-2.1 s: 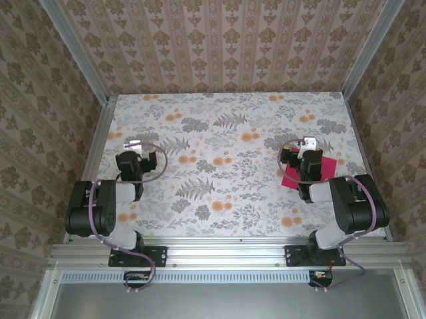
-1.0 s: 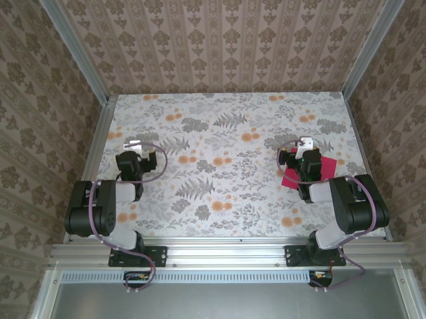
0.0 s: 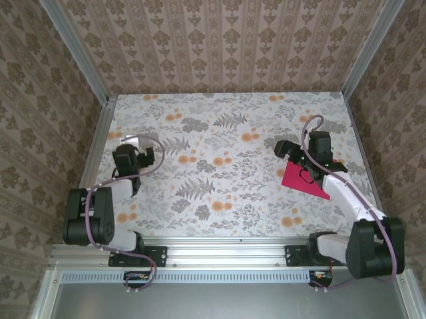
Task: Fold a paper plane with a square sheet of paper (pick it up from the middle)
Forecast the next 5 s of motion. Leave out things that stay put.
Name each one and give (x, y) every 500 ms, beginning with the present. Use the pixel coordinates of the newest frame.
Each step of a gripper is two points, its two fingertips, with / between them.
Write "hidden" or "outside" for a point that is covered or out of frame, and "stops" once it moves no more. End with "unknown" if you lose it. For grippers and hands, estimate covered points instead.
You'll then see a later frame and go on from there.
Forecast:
red square paper sheet: (310, 173) (310, 173) (308, 173) (293, 173) (273, 174) (270, 175) (258, 178) stops
robot's left gripper: (122, 151)/(146, 149) (111, 147)/(133, 138) (123, 158)/(142, 147) (159, 164)/(179, 160) (181, 172)/(202, 171) (188, 172)/(209, 172) (180, 168)/(202, 167) (191, 171)/(213, 170) (207, 175)/(227, 176) stops
robot's right gripper: (279, 146)/(298, 154) (276, 155)/(294, 165) (279, 163)/(298, 172) (261, 169)/(279, 175) (254, 161)/(273, 165) (258, 179)/(277, 182) (247, 177)/(270, 177) (246, 177)/(268, 173) (246, 180)/(268, 175) stops

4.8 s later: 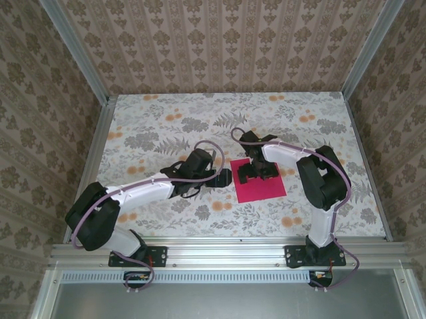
red square paper sheet: (258, 178) (258, 177) (252, 174) (239, 176) (242, 180) (245, 181) stops
robot's left gripper: (207, 175)/(228, 176) (207, 174)/(229, 175) (201, 172)/(223, 171) (195, 168)/(217, 166) (198, 170)/(220, 168) (202, 171)/(224, 171) (203, 172)/(224, 170) (204, 172)/(224, 170) stops
robot's right gripper: (245, 182)/(267, 178) (247, 181)/(267, 178) (248, 177)/(259, 176) (232, 170)/(241, 173) (240, 180)/(253, 184) (247, 182)/(260, 185) stops

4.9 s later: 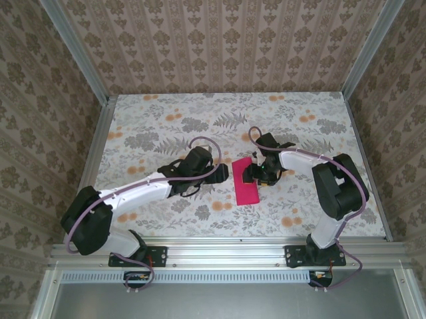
robot's left gripper: (205, 173)/(224, 171) (222, 175)/(222, 175) (236, 177)/(236, 177) (238, 178)/(238, 178) (238, 182)/(238, 182) stops
robot's right gripper: (246, 182)/(259, 184) (246, 182)/(259, 184) (246, 182)/(260, 184) (246, 182)/(260, 184) (246, 182)/(260, 184) (251, 168)/(256, 169) (248, 180)/(251, 181) (250, 180)/(254, 182) (251, 182)/(255, 184) (251, 189)/(254, 191) (249, 196)/(252, 198)

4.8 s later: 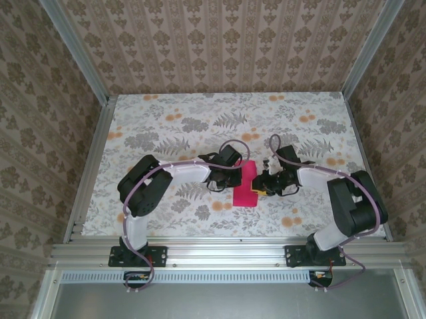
robot's right gripper: (250, 189)/(254, 191) (249, 197)/(252, 199) (249, 202)/(253, 204) (250, 206)/(253, 208) (252, 188)/(255, 190) (251, 177)/(254, 180) (251, 173)/(254, 175) (251, 170)/(254, 172) (251, 164)/(255, 166) (255, 160)/(258, 162) (255, 162)/(258, 164)

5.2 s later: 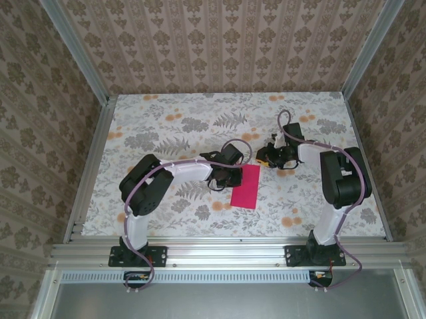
robot's left gripper: (237, 184)/(237, 184) (237, 184)/(237, 184) (237, 184)/(237, 184) (237, 184)/(237, 184) (237, 184)/(237, 184) (237, 184)/(237, 184) (237, 184)/(237, 184) (237, 184)/(237, 184) (239, 187)/(239, 187) (218, 176)/(225, 175) (220, 178)/(228, 176)
robot's right gripper: (255, 159)/(258, 161) (255, 164)/(258, 166) (254, 175)/(257, 177) (254, 183)/(258, 185) (251, 190)/(255, 192) (246, 198)/(250, 200) (246, 202)/(249, 204) (246, 204)/(250, 207) (252, 199)/(258, 201) (253, 189)/(262, 192) (248, 187)/(257, 190)

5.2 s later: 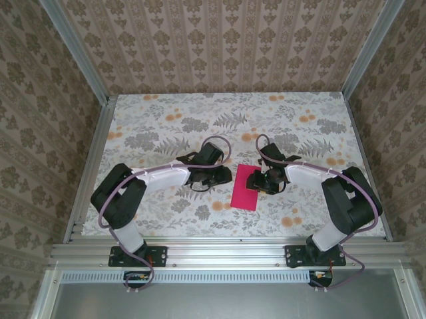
robot's left gripper: (221, 180)/(229, 178) (224, 182)/(232, 180) (226, 195)/(235, 193) (229, 197)/(237, 194) (233, 191)/(240, 188) (232, 185)/(238, 183) (235, 183)/(238, 181) (239, 178)/(241, 178) stops
robot's right gripper: (248, 188)/(258, 191) (248, 187)/(257, 190) (248, 187)/(256, 190) (248, 187)/(256, 190) (247, 187)/(255, 190) (246, 187)/(254, 190) (246, 187)/(254, 190) (247, 189)/(255, 192) (243, 186)/(257, 185) (231, 203)/(247, 194) (233, 203)/(244, 197)

